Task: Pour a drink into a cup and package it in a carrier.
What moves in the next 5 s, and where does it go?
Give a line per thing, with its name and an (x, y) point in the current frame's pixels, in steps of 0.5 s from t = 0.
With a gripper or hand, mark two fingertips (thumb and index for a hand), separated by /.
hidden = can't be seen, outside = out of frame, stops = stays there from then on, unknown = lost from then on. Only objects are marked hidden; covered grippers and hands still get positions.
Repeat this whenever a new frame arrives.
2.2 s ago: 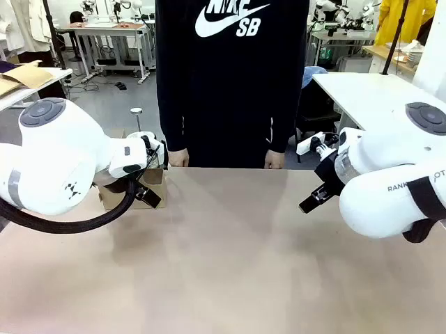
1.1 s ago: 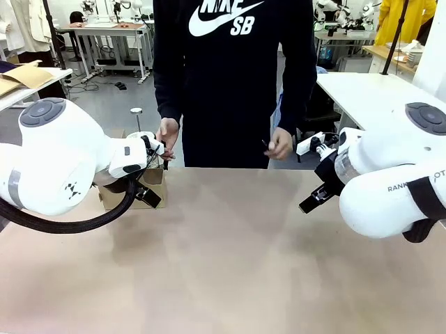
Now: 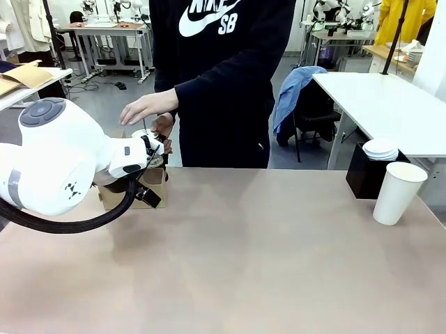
glass French press: (148, 154) (148, 154) (148, 154) (148, 154) (148, 154) (148, 154) (148, 154) (150, 133) (151, 108) (150, 97) (163, 99)
white paper cup: (397, 193) (397, 193) (397, 193) (397, 193) (397, 193) (397, 193) (397, 193) (395, 192) (393, 191) (392, 191) (385, 188)
hand on the left: (154, 129)/(160, 140) (153, 130)/(161, 140) (153, 130)/(161, 140) (154, 131)/(161, 140) (155, 131)/(162, 141) (155, 131)/(162, 141) (155, 131)/(162, 141) (149, 105)/(154, 115) (142, 77)/(144, 87) (142, 64)/(143, 75) (154, 68)/(154, 79)
hand on the right: (134, 115)/(121, 123) (134, 118)/(120, 127) (136, 120)/(121, 130) (137, 118)/(123, 134) (137, 117)/(125, 137) (137, 118)/(126, 137) (136, 119)/(124, 135) (143, 95)/(132, 110) (149, 67)/(141, 80) (148, 54)/(142, 64) (163, 56)/(157, 68)
robot's right gripper: outside outside outside outside (430, 187)/(435, 203) (426, 185)/(429, 200) (416, 184)/(416, 198) (403, 185)/(403, 198) (389, 183)/(388, 196) (381, 184)/(381, 195) (382, 184)/(381, 195)

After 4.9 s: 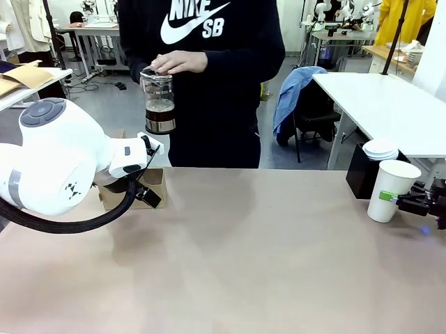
glass French press: (158, 99) (182, 97) (206, 95) (229, 93) (244, 107) (254, 116) (257, 117) (259, 117) (260, 119) (250, 119) (176, 134)
white paper cup: (392, 191) (357, 178) (322, 165) (288, 152) (283, 156) stops
hand on the left: (149, 68)/(150, 79) (172, 68)/(172, 79) (196, 67)/(194, 79) (219, 66)/(217, 79) (239, 79)/(238, 91) (257, 87)/(255, 99) (269, 87)/(266, 100) (274, 88)/(272, 101) (271, 88)/(269, 103) (241, 92)/(239, 106) (169, 106)/(170, 119)
hand on the right: (158, 56)/(151, 68) (181, 55)/(181, 66) (205, 55)/(211, 64) (228, 54)/(241, 61) (245, 76)/(262, 83) (259, 90)/(279, 101) (268, 92)/(286, 110) (272, 94)/(289, 113) (272, 92)/(290, 110) (242, 82)/(255, 88) (169, 97)/(165, 106)
robot's right gripper: (381, 184)/(381, 195) (379, 169)/(373, 177) (323, 139)/(313, 147) (283, 146)/(274, 153) (275, 152)/(266, 160) stops

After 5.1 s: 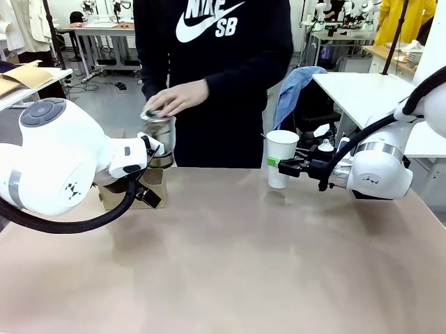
glass French press: (158, 138) (136, 157) (135, 158) (134, 159) (134, 159) (134, 159) (134, 159) (134, 159) (134, 159) (134, 159) (138, 156)
hand on the left: (153, 109)/(155, 122) (139, 131)/(141, 143) (161, 150)/(158, 158) (188, 164)/(181, 170) (230, 157)/(226, 165) (259, 147)/(259, 164) (268, 147)/(269, 178) (270, 145)/(271, 179) (259, 144)/(262, 171) (213, 152)/(213, 162) (168, 158)/(163, 162)
hand on the right: (153, 102)/(145, 111) (126, 118)/(113, 127) (212, 120)/(208, 128) (296, 123)/(301, 131) (363, 126)/(372, 139) (333, 127)/(339, 139) (272, 126)/(279, 138) (265, 130)/(272, 143) (276, 128)/(282, 141) (288, 119)/(296, 133) outside

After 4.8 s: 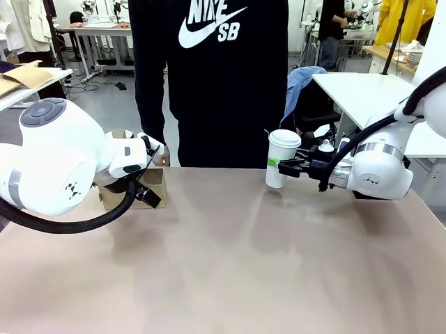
glass French press: (134, 159) (145, 152) (156, 146) (180, 139) (224, 130) (253, 125) hidden hidden hidden hidden hidden
white paper cup: (281, 159) (280, 151) (279, 143) (279, 123) (283, 99) stops
white plastic lid: (285, 138) (284, 129) (283, 120) (283, 97) (287, 65) (292, 59) stops
hand on the left: (168, 164)/(161, 168) (168, 148)/(166, 153) (167, 131)/(171, 139) (179, 115)/(182, 126) (214, 106)/(214, 120) (253, 95)/(256, 110) (274, 82)/(277, 97) outside (344, 61)/(348, 69) outside outside
hand on the right: outside outside outside (291, 160)/(292, 167) (292, 158)/(291, 165) outside (238, 113)/(240, 116) outside outside outside outside
robot's left gripper: (159, 206)/(137, 191) (159, 206)/(137, 191) (159, 206)/(137, 191) (159, 206)/(137, 190) (159, 206)/(137, 190) (159, 206)/(137, 190) (159, 206)/(137, 190) (159, 203)/(136, 187) (145, 161)/(117, 149) (143, 126)/(111, 121) (146, 135)/(114, 133)
robot's right gripper: (277, 153)/(267, 161) (277, 153)/(267, 161) (276, 151)/(267, 158) (270, 112)/(261, 119) (274, 91)/(264, 101) (278, 91)/(268, 101) stops

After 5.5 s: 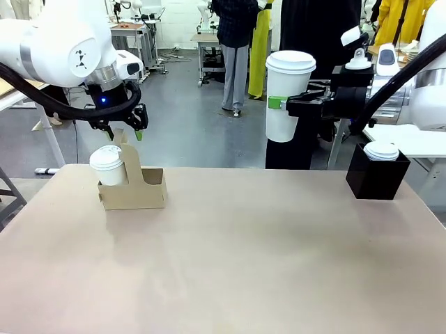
white paper cup: (286, 98) (286, 98) (286, 98) (286, 98) (286, 98) (286, 98) (286, 98) (286, 98) (286, 98) (285, 107) (277, 137)
white plastic lid: (291, 61) (291, 61) (291, 61) (291, 61) (291, 61) (291, 61) (291, 61) (291, 61) (291, 61) (289, 71) (282, 103)
brown cardboard cup carrier: (132, 180) (133, 180) (134, 180) (138, 178) (159, 172) (201, 219) (211, 238) stops
white lidded cup: (112, 174) (112, 174) (114, 172) (117, 170) (136, 163) (177, 207) (187, 225) (190, 222) stops
hand on the left: outside outside outside (313, 123)/(318, 128) (308, 124)/(314, 129) (308, 123)/(314, 127) (310, 123)/(316, 127) (307, 122)/(312, 126) outside outside (238, 120)/(235, 125)
robot's left gripper: (142, 138)/(116, 137) (136, 141)/(126, 141) (132, 141)/(131, 141) (131, 137)/(131, 137) (151, 123)/(150, 123) (199, 171)/(198, 171) (214, 194)/(214, 194) (217, 192)/(216, 192) (227, 190)/(203, 190) (230, 167)/(192, 166) (171, 148)/(141, 139)
robot's right gripper: (277, 91)/(268, 101) (277, 91)/(268, 101) (277, 91)/(268, 101) (277, 91)/(268, 101) (277, 91)/(268, 101) (277, 91)/(268, 101) (277, 91)/(268, 101) (278, 91)/(268, 101) (278, 91)/(268, 101) (275, 103)/(267, 112) (263, 136)/(262, 145)

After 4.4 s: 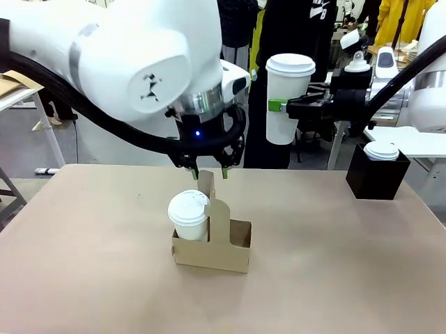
white paper cup: (286, 101) (278, 131) (272, 157) (259, 169) (247, 181) (244, 195) (244, 200) (244, 208) (244, 217) (245, 225) (246, 227)
white plastic lid: (291, 64) (283, 97) (276, 126) (262, 138) (249, 150) (246, 165) (245, 172) (245, 180) (245, 192) (246, 203) (246, 206)
brown cardboard cup carrier: (213, 236) (213, 236) (213, 236) (213, 236) (213, 236) (213, 236) (213, 236) (214, 236) (218, 236) (222, 236) (222, 236)
white lidded cup: (191, 223) (191, 223) (191, 223) (191, 223) (191, 223) (191, 223) (191, 223) (193, 222) (197, 223) (201, 223) (201, 223)
hand on the left: outside (247, 120)/(244, 125) (201, 120)/(199, 126) (206, 129)/(204, 136) (208, 141)/(207, 147) (201, 158)/(200, 164) (196, 166)/(191, 172) (199, 165)/(194, 170) (206, 165)/(201, 170) (214, 165)/(209, 170) (213, 164)/(209, 169)
hand on the right: outside (302, 109)/(302, 115) (274, 113)/(277, 119) (275, 131)/(277, 137) (276, 146)/(278, 153) (274, 151)/(277, 158) (275, 157)/(274, 162) (278, 162)/(281, 167) (282, 164)/(286, 169) (287, 164)/(290, 169) (288, 165)/(292, 169)
robot's left gripper: (234, 172)/(192, 172) (188, 146)/(152, 140) (145, 159)/(125, 146) (142, 162)/(123, 148) (106, 188)/(97, 172) (101, 191)/(95, 174) stops
robot's right gripper: (277, 97)/(268, 106) (265, 129)/(263, 138) (260, 151)/(260, 161) (255, 153)/(256, 165) (230, 175)/(235, 190) (228, 189)/(234, 205) (227, 192)/(233, 209) (226, 197)/(233, 214) (229, 216)/(237, 233) (232, 214)/(244, 236) (252, 203)/(264, 226)

